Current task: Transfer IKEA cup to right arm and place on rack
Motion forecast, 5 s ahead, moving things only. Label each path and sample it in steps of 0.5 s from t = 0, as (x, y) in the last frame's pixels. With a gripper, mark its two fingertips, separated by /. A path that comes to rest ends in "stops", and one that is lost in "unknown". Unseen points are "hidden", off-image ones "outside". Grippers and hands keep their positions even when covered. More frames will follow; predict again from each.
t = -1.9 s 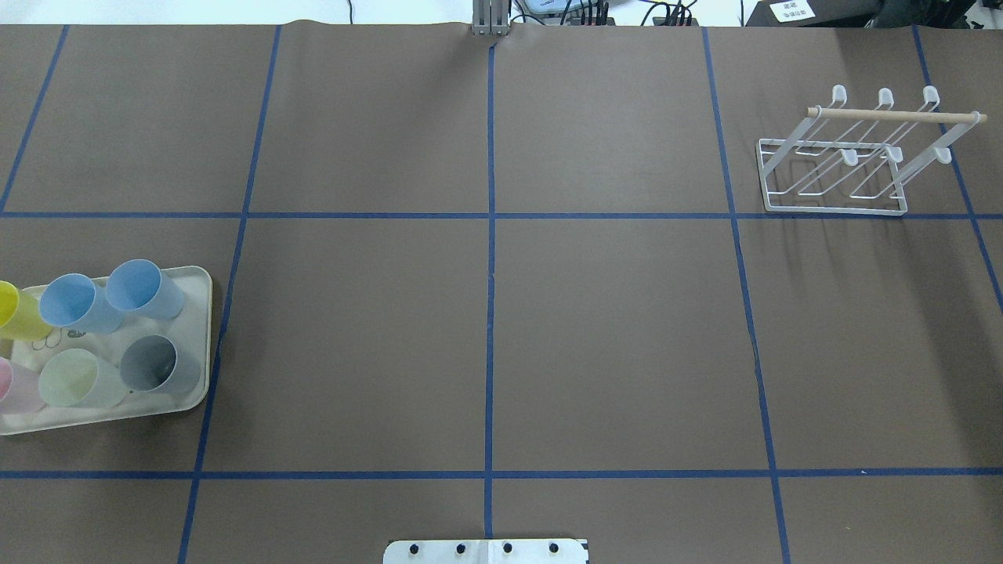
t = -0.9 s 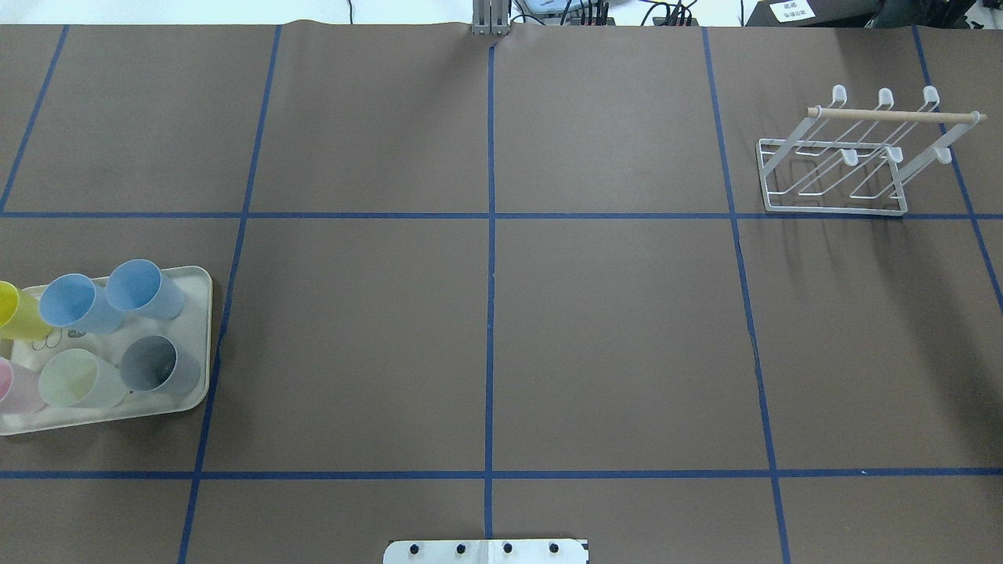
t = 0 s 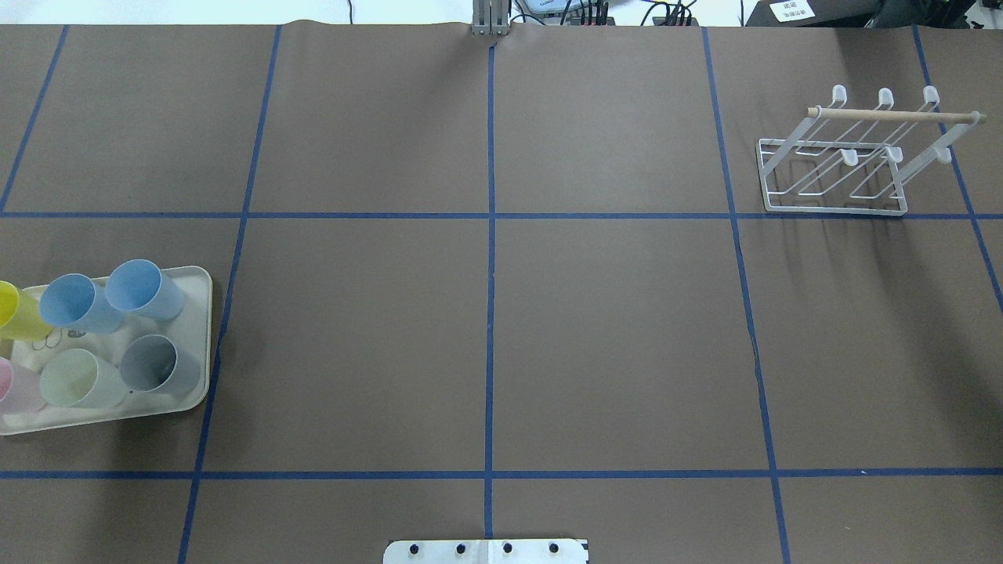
yellow cup: (19, 313) (19, 313) (19, 313) (16, 313) (0, 242) (8, 135) (73, 85) (201, 61) (322, 78) (415, 100) (450, 115)
robot's left gripper: outside outside outside outside outside outside (54, 105)/(55, 103) (194, 90)/(194, 88) (328, 109)/(327, 107) (418, 136)/(418, 134) (458, 151)/(458, 149)
robot's right gripper: outside outside outside outside outside (924, 87)/(983, 96) (788, 71)/(842, 91) (668, 81)/(706, 122) (597, 83)/(617, 142) (542, 72)/(558, 140) (505, 75)/(523, 145)

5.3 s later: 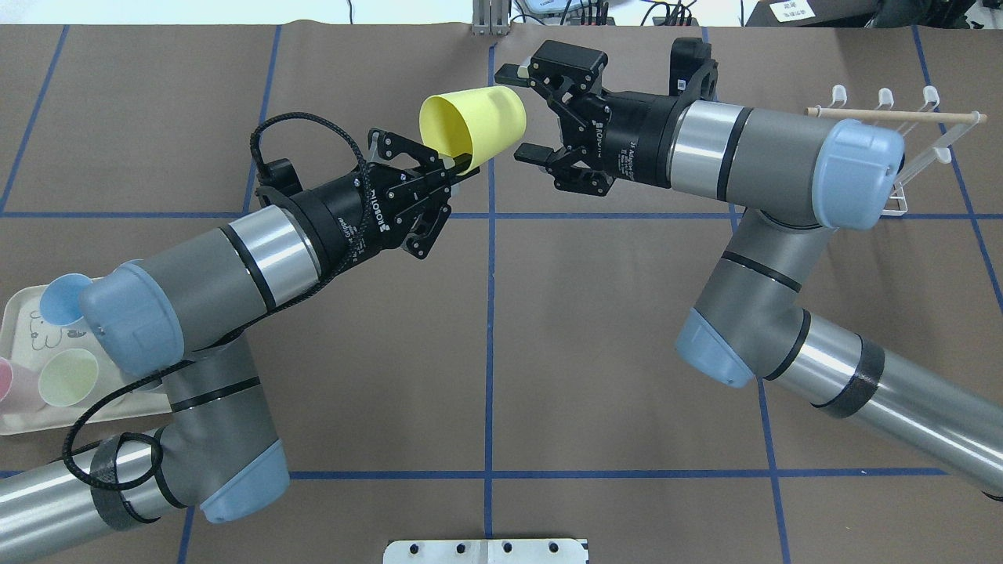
yellow cup: (472, 124) (487, 130) (494, 138) (495, 148) (534, 131) (670, 82) (838, 27) (962, 74) (996, 118) (986, 136) (979, 135)
robot's left gripper: (474, 162)/(474, 160) (487, 166)/(486, 164) (494, 175)/(494, 172) (500, 187)/(499, 174) (493, 217)/(481, 144) (474, 217)/(468, 144) (427, 225)/(436, 166) (383, 209)/(410, 155) (342, 199)/(378, 150) (333, 199)/(370, 152) (331, 200)/(369, 153)
robot's right gripper: (500, 77)/(517, 148) (496, 85)/(514, 155) (489, 89)/(507, 157) (484, 100)/(498, 151) (519, 88)/(532, 135) (644, 7)/(654, 53) outside/(855, 4) (987, 33)/outside outside (972, 105)/outside (963, 106)/outside

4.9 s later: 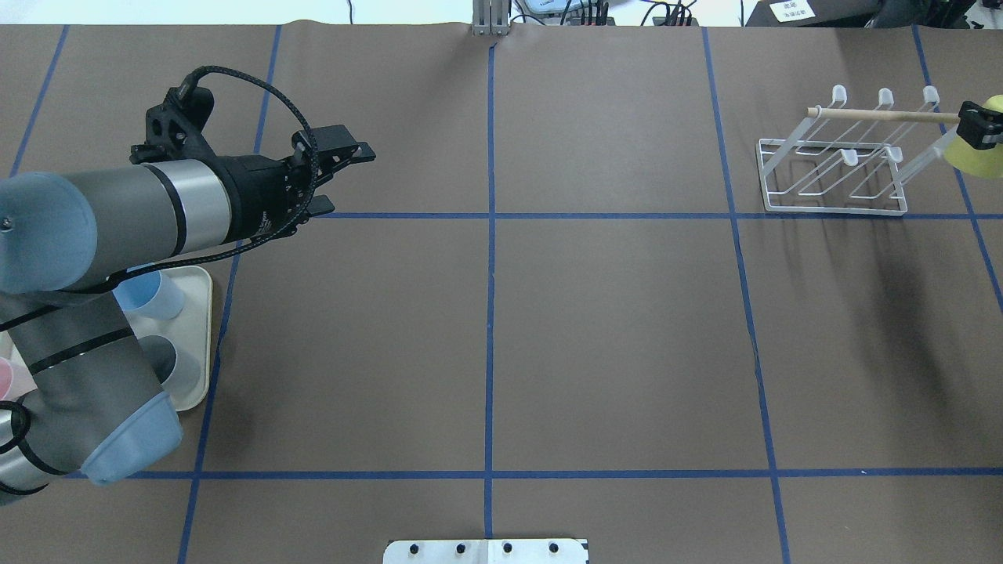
yellow cup: (981, 136) (974, 132) (969, 133) (962, 136) (927, 173) stops
robot's left gripper: (332, 200)/(369, 153) (331, 201)/(368, 154) (328, 203)/(365, 157) (325, 205)/(362, 160) (323, 204)/(360, 158) (243, 174)/(289, 135) (48, 218)/(107, 195) outside outside outside outside
robot's right gripper: (966, 108)/outside (957, 101)/outside (949, 105)/(999, 102) (940, 107)/(990, 104) (928, 102)/(996, 97) (918, 74)/(990, 70) (849, 66)/(908, 79) (749, 80)/(796, 112) (714, 99)/(759, 133) stops

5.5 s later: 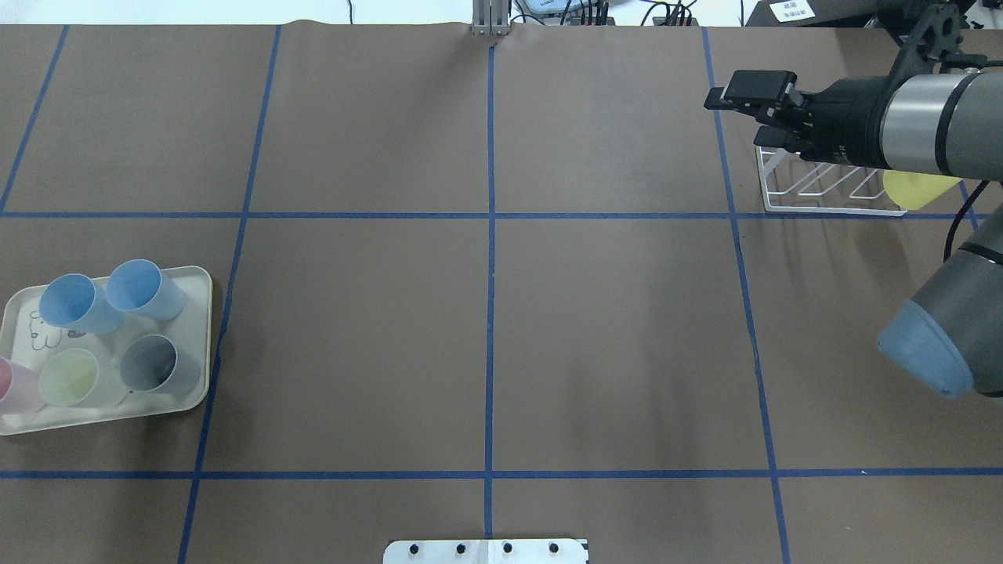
pink cup: (13, 387) (11, 390) (13, 387) (0, 349) hidden (42, 69) (183, 60) (311, 68) (385, 81) (441, 101) (483, 123)
robot's left gripper: outside outside outside outside outside outside (161, 81)/(162, 79) (300, 102)/(301, 100) (375, 114)/(374, 112) (439, 141)/(438, 139) (482, 170)/(481, 168)
robot's right gripper: (709, 101)/(754, 135) (709, 101)/(754, 135) (704, 97)/(750, 131) (703, 95)/(748, 129) (703, 95)/(748, 129) (702, 94)/(747, 130) (687, 94)/(723, 138) (653, 87)/(681, 141) (601, 77)/(625, 142) (570, 81)/(585, 151) (567, 85)/(579, 155)

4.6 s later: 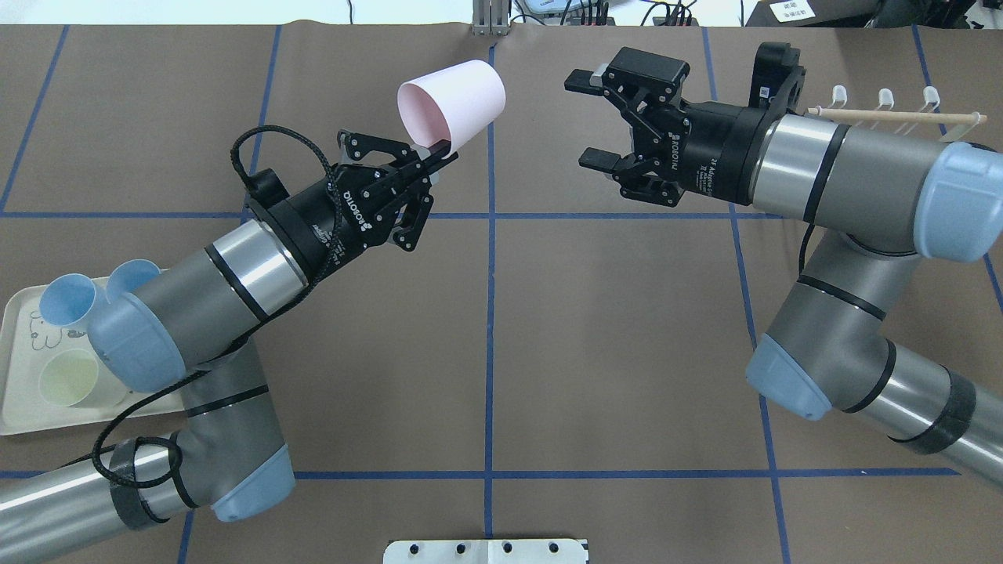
pink cup: (451, 105) (491, 127) (514, 135) (528, 146) (540, 159) (553, 158) (561, 160) (558, 163) (577, 136) (659, 89) (762, 43)
robot's left gripper: (450, 148)/(449, 145) (489, 173)/(488, 171) (513, 176)/(512, 174) (525, 186)/(525, 184) (538, 203)/(538, 201) (551, 203)/(550, 200) (558, 202)/(557, 200) (570, 208)/(564, 189) (569, 237)/(544, 160) (564, 234)/(544, 159) (556, 234)/(566, 170)
robot's right gripper: (569, 83)/(582, 153) (567, 85)/(578, 155) (564, 90)/(575, 160) (559, 95)/(571, 165) (557, 99)/(569, 168) (555, 102)/(568, 171) (554, 104)/(567, 172) (549, 114)/(559, 163) (563, 93)/(572, 141) (644, 16)/(651, 65) outside/(772, 17)

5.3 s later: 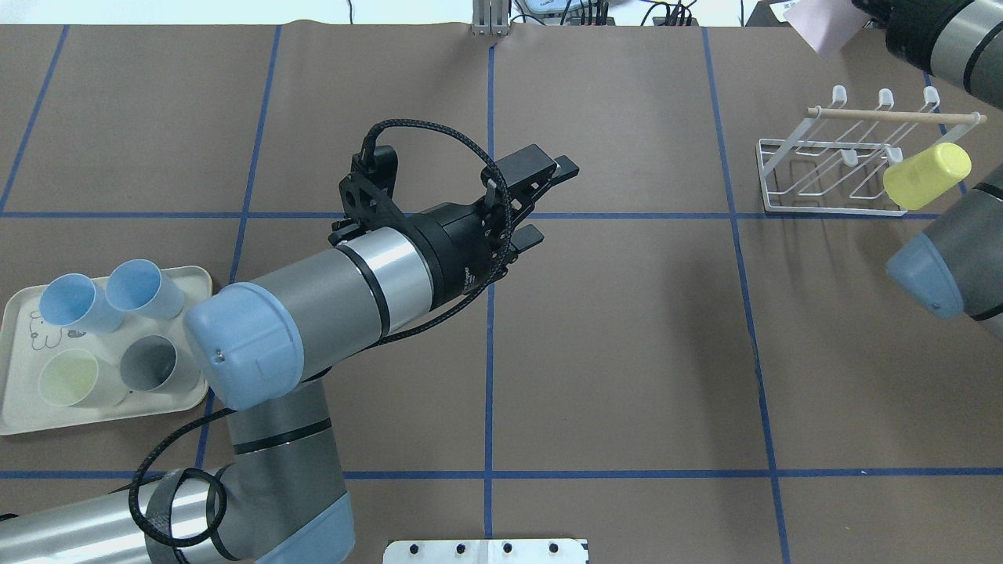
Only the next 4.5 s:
pink cup: (827, 14) (922, 60) (957, 97) (942, 124) (931, 134) (926, 137) (919, 138) (912, 143) (891, 161) (876, 174)
robot's left gripper: (537, 228)/(568, 167) (474, 193)/(522, 139) (429, 176)/(479, 127) (413, 183)/(463, 137) (411, 187)/(461, 141) (412, 189)/(462, 143) (411, 191)/(460, 146) (407, 194)/(456, 149) (407, 193)/(456, 148) (388, 184)/(439, 139)
robot's right gripper: outside/(859, 3) (917, 30)/(964, 41) (943, 68)/(997, 72) (913, 102)/(966, 102) (907, 111)/(959, 111) (902, 113)/(954, 112) (894, 113)/(946, 112) (888, 120)/(939, 119) (877, 123)/(948, 120) (859, 115)/(930, 112)

